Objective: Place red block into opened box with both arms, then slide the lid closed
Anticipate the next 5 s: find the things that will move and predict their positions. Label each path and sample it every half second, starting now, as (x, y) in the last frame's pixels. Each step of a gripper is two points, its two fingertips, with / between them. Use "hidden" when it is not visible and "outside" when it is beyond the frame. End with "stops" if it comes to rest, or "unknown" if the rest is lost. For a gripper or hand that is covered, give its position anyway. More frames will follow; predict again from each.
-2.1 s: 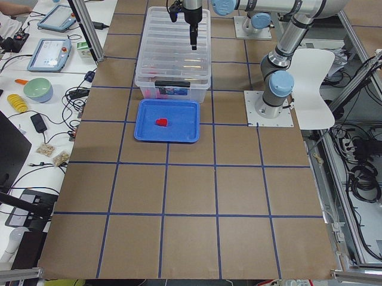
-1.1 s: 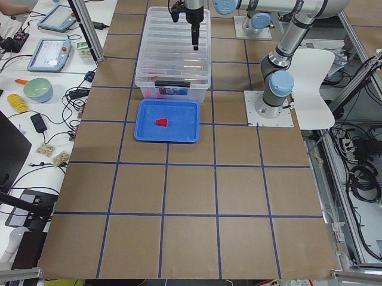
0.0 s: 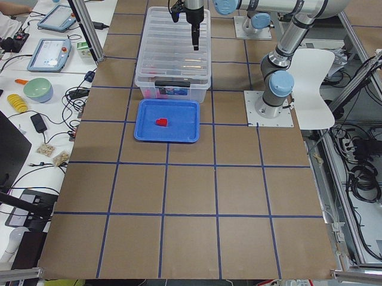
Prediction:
clear ribbed box lid: (175, 42) (175, 42) (175, 42) (175, 42) (176, 40) (176, 33) (177, 26) (178, 21) stops
robot's left gripper: (196, 51)/(197, 39) (196, 51)/(197, 40) (197, 53)/(197, 42) (196, 52)/(197, 41) (193, 54)/(194, 43) (185, 58)/(186, 47) (170, 76)/(171, 64) (163, 91)/(164, 77) (158, 106)/(160, 92) (157, 116)/(160, 103) (160, 128)/(162, 115)
robot's right gripper: (179, 6)/outside (179, 12)/(180, 4) (179, 13)/(180, 6) (179, 14)/(179, 6) (179, 12)/(178, 4) (179, 7)/outside (180, 2)/outside outside outside outside outside

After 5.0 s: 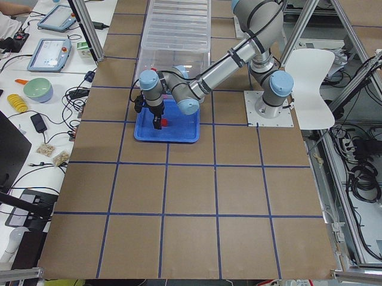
red block: (161, 122) (161, 122) (161, 122) (159, 120) (155, 115) (154, 93) (157, 74) (162, 58) hidden hidden hidden
robot's left gripper: (160, 128)/(162, 115) (160, 130)/(162, 116) (162, 131)/(164, 118) (163, 128)/(164, 123) (158, 121)/(159, 116) (154, 99)/(155, 94) (157, 72)/(158, 67) (166, 63)/(166, 59) (171, 74)/(172, 70) (173, 82)/(174, 78) (173, 87)/(174, 83)

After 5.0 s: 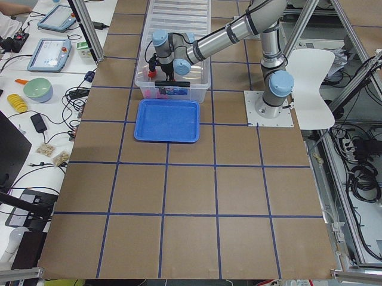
clear ribbed box lid: (178, 18) (178, 18) (178, 18) (178, 18) (178, 18) (178, 18) (178, 18) (177, 21) (176, 27) (176, 34) (175, 38)
robot's left gripper: (173, 87)/(174, 83) (174, 89)/(174, 85) (170, 86)/(172, 75) (168, 66)/(170, 54) (182, 50)/(183, 38) (188, 46)/(189, 34) (192, 48)/(193, 37) (195, 49)/(196, 37) stops
robot's right gripper: outside outside outside outside outside outside outside outside outside (181, 5)/outside (179, 8)/outside

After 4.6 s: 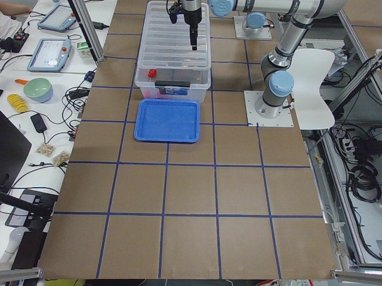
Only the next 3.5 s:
clear ribbed box lid: (175, 35) (175, 38) (175, 42) (175, 44) stops
robot's right gripper: (180, 5)/outside (179, 8)/(180, 0) (179, 10)/(180, 2) (179, 11)/(179, 3) (177, 0)/outside outside outside outside

